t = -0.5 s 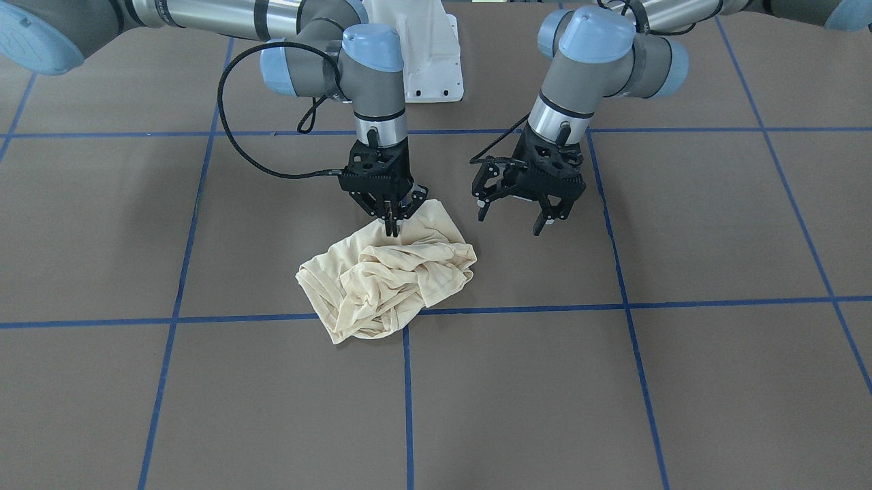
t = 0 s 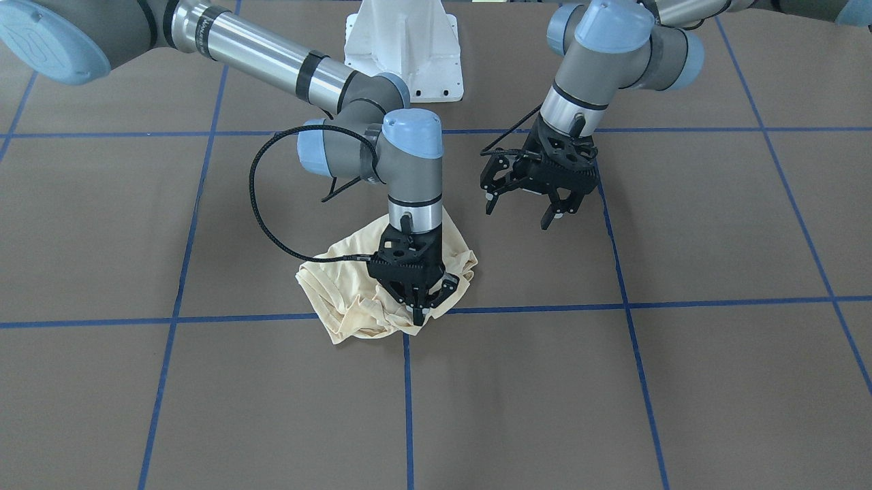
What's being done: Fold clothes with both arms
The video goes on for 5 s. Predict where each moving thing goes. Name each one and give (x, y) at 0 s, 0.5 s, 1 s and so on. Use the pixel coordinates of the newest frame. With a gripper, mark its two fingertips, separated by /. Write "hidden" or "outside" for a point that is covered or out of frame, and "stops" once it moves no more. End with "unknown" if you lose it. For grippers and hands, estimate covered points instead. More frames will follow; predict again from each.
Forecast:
robot's left gripper: (539, 229)/(488, 215) (547, 222)/(496, 207) (547, 221)/(496, 207) (547, 221)/(496, 206) (546, 219)/(495, 204) (546, 217)/(496, 202) (568, 206)/(516, 190) (688, 208)/(629, 193) outside/(817, 167) outside/(869, 140) outside
robot's right gripper: (417, 318)/(417, 318) (440, 347)/(440, 347) (421, 315)/(405, 313) (394, 277)/(377, 275) (384, 327)/(368, 325) (386, 369)/(367, 367) (374, 340)/(321, 334) (234, 261)/(176, 259) (27, 205)/outside outside outside

